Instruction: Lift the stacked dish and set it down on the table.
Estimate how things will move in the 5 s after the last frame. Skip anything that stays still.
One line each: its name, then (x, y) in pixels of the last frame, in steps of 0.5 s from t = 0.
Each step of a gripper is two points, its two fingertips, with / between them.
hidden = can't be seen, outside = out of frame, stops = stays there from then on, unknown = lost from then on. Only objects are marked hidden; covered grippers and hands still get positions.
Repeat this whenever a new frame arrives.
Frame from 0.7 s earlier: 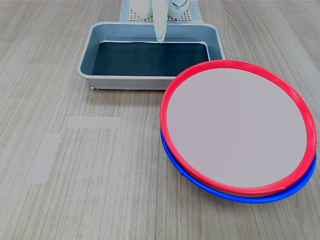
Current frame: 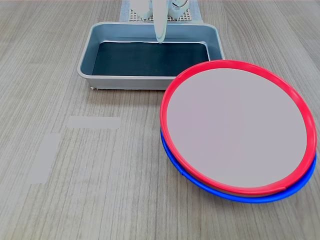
red-rimmed white dish: (238, 128) (238, 128) (238, 128) (238, 128) (238, 128) (241, 128) (241, 117) (219, 99) (139, 117) (75, 132) (72, 136)
white robot gripper: (160, 38)/(161, 43) (160, 38)/(161, 42) (160, 37)/(161, 41) (182, 51)/(172, 51) (210, 69)/(187, 65) (217, 90)/(195, 83) (203, 79)/(192, 74) (178, 64)/(172, 60) (124, 81)/(125, 76) (81, 96)/(86, 90) (79, 102)/(85, 96)

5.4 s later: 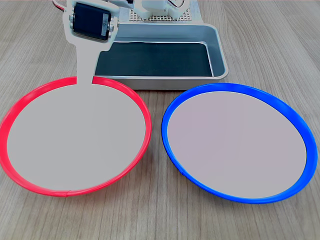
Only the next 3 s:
white robot gripper: (83, 103)/(89, 97) (86, 91)/(91, 84) outside (155, 39)/(155, 43) stops

